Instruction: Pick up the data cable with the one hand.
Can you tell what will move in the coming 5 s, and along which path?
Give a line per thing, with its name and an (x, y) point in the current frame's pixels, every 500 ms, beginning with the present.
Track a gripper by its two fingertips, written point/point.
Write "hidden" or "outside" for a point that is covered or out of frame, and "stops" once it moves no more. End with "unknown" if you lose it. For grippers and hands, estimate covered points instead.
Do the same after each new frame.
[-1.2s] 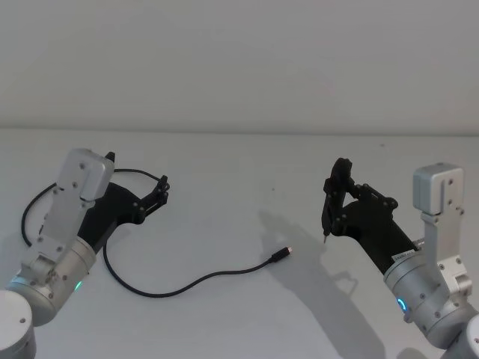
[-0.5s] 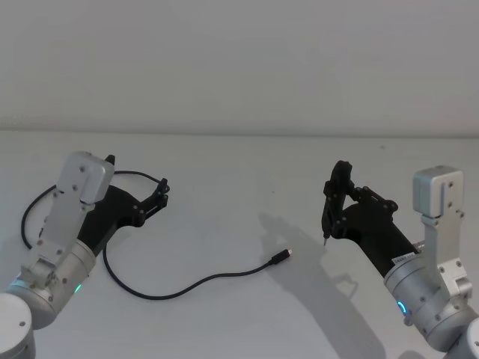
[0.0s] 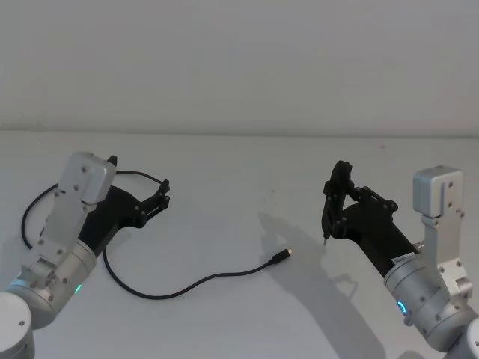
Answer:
robot's left gripper: (115, 155)/(164, 180) (138, 162)/(182, 192) (163, 182)/(197, 220) (180, 205)/(204, 246) (200, 220)/(220, 263) (212, 231)/(230, 275) (216, 237)/(235, 280) (215, 239)/(234, 280) (217, 244)/(232, 275) (220, 254)/(225, 265) (220, 258)/(221, 261)

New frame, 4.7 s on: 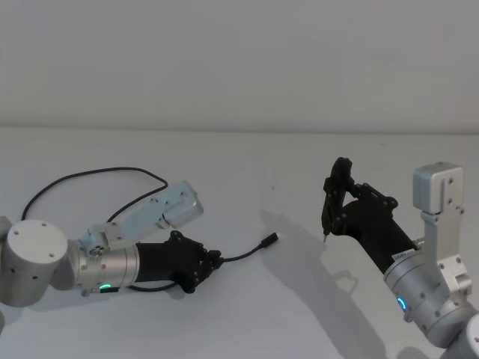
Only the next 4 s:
black data cable: (129, 232) (128, 232) (135, 227) (142, 222) (146, 220) stops
black screwdriver: (335, 195) (335, 195) (333, 178) (335, 153) (339, 133) (338, 132) (334, 136) (332, 138) (331, 139)
robot's left gripper: (220, 257)/(222, 262) (220, 258)/(222, 260) (234, 241)/(235, 244) (249, 227)/(250, 230) (253, 222)/(254, 226) stops
robot's right gripper: (328, 181)/(342, 177) (328, 181)/(342, 177) (327, 160)/(341, 156) (330, 134)/(345, 130) (335, 112)/(351, 107) (334, 112)/(349, 107) (328, 117)/(344, 111) (325, 119)/(341, 113) (324, 120)/(339, 114)

